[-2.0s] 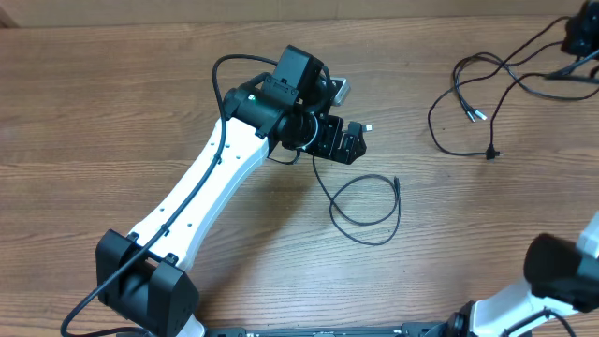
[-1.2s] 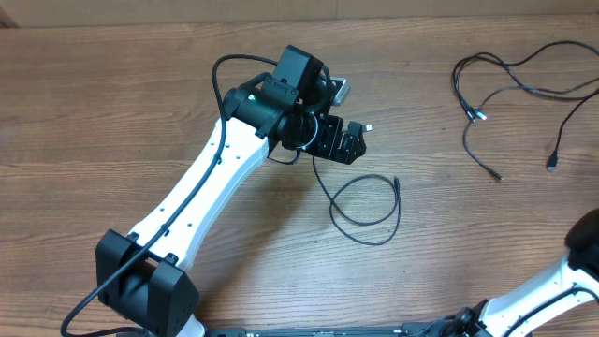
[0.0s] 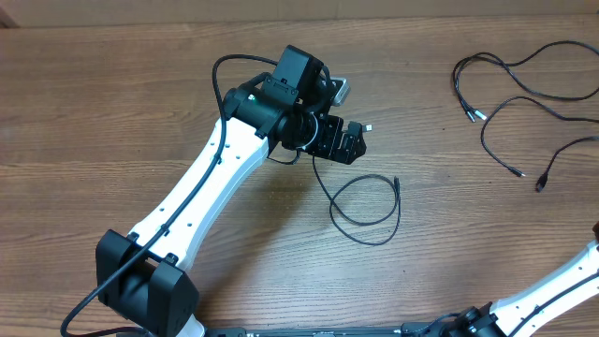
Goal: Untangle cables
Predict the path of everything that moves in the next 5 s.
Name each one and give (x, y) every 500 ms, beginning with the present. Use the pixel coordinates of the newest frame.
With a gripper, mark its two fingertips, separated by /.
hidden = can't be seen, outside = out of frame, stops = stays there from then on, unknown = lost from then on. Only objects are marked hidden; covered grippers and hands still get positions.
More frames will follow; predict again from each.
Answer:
robot's left gripper: (323, 141)/(365, 150) (323, 141)/(365, 150) (323, 141)/(365, 150) (323, 141)/(365, 150) (323, 141)/(365, 150) (323, 141)/(365, 150) (297, 141)/(342, 150) (244, 129)/(291, 135) (238, 126)/(284, 133) stops
robot's right gripper: outside outside outside (539, 64)/(578, 85) (446, 85)/(484, 87) (403, 117)/(436, 110) (381, 146)/(409, 134) (370, 166)/(392, 150) (361, 186)/(374, 163) (359, 192)/(370, 167) (360, 200)/(371, 178)

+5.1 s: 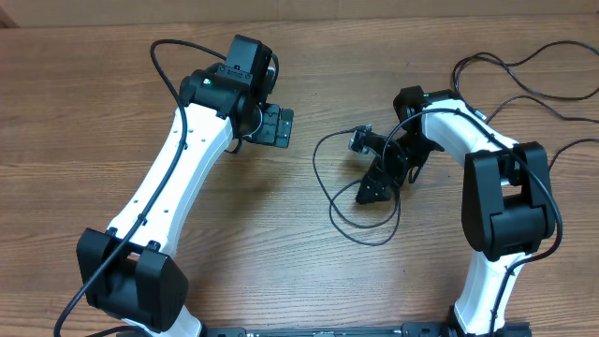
short black USB cable: (358, 195) (356, 197) (356, 198) (355, 199) (355, 199) (358, 185) (373, 148) (406, 117) (473, 136) (539, 154) (552, 161)
robot's right gripper: (361, 201)/(371, 180) (364, 204)/(372, 186) (366, 201)/(372, 190) (374, 194)/(374, 194) (374, 195)/(374, 195) (379, 168)/(379, 168) (393, 109)/(393, 109) (436, 73)/(436, 73) (525, 72)/(525, 72) outside outside

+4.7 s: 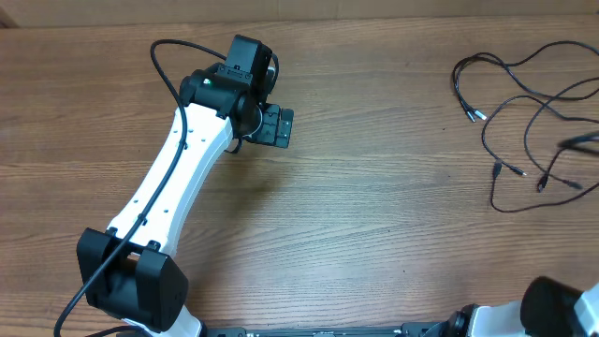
short black USB cable: (556, 157) (548, 165) (545, 175) (547, 184) (547, 189) stops
robot's right gripper: outside outside outside outside outside outside (581, 101)/outside (474, 89)/(511, 96) (399, 98)/(434, 94) (387, 101)/(422, 95) (387, 101)/(422, 95)

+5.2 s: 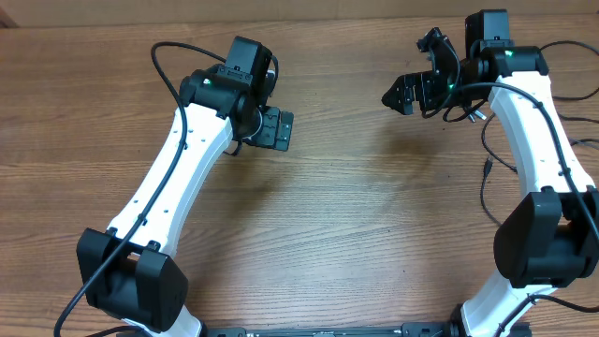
robot's left gripper: (238, 130)/(285, 137) (246, 121)/(292, 128) (240, 92)/(293, 103) (207, 59)/(267, 75) (168, 121)/(227, 135) (158, 156)/(215, 166) (162, 173)/(216, 182) (163, 185)/(215, 191) (168, 195)/(217, 199) stops

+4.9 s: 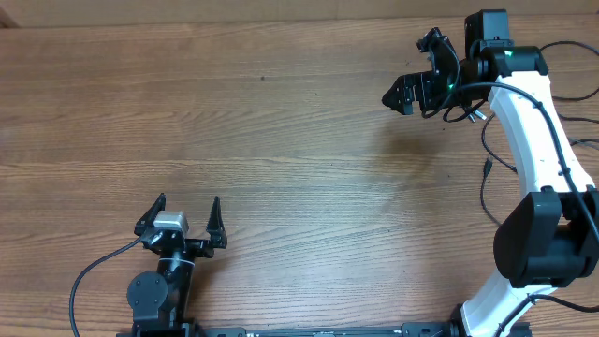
robot's right gripper: (387, 101)/(423, 95) (387, 101)/(423, 95) (387, 101)/(423, 95) (386, 100)/(422, 93) (365, 121)/(398, 109) (373, 136)/(409, 111) (378, 193)/(417, 162) (381, 207)/(421, 176) (386, 218)/(427, 188) (389, 216)/(433, 186) (391, 214)/(435, 185)

